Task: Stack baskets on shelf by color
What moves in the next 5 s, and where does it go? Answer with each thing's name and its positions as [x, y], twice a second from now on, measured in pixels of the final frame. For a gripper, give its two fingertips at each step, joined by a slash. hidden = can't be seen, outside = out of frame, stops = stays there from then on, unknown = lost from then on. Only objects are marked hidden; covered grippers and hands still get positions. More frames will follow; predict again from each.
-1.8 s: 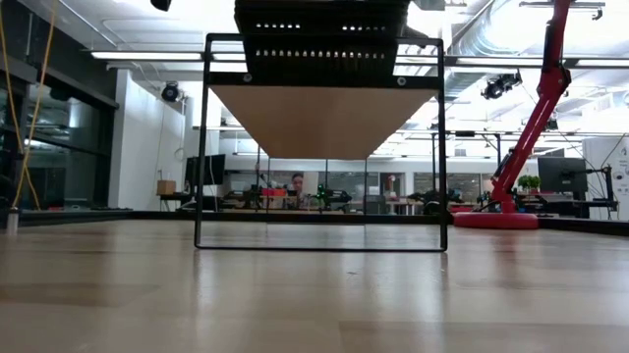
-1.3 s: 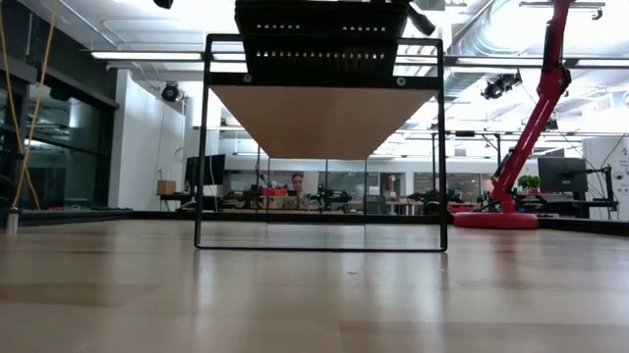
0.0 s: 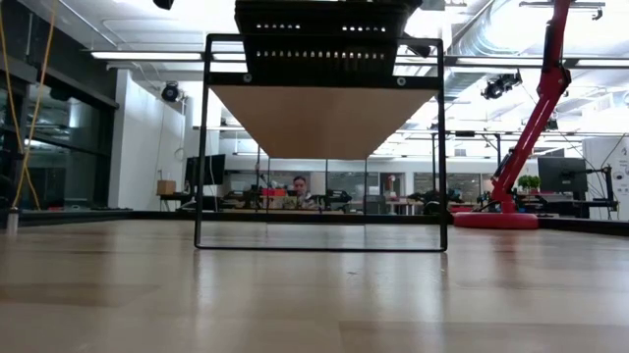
robot's right gripper: [361, 67]/[361, 67] [370, 73]/[370, 73] [373, 74]/[373, 74] [374, 75]/[374, 75] [374, 75]/[374, 75] [367, 65]/[383, 73] [400, 58]/[409, 62] [404, 98]/[404, 98] [382, 100]/[382, 100] [383, 82]/[383, 82] [373, 52]/[373, 52]

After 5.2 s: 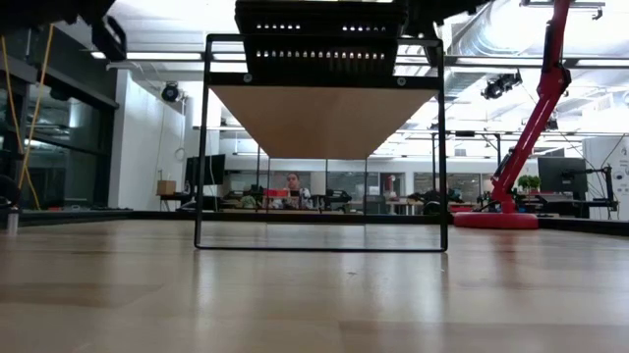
robot's left gripper: outside outside [146, 48]/[146, 48] stops
robot's right gripper: [367, 32]/[367, 32] [363, 6]/[363, 6] outside outside [502, 34]/[502, 34] [488, 103]/[488, 103] [487, 116]/[487, 116] stops

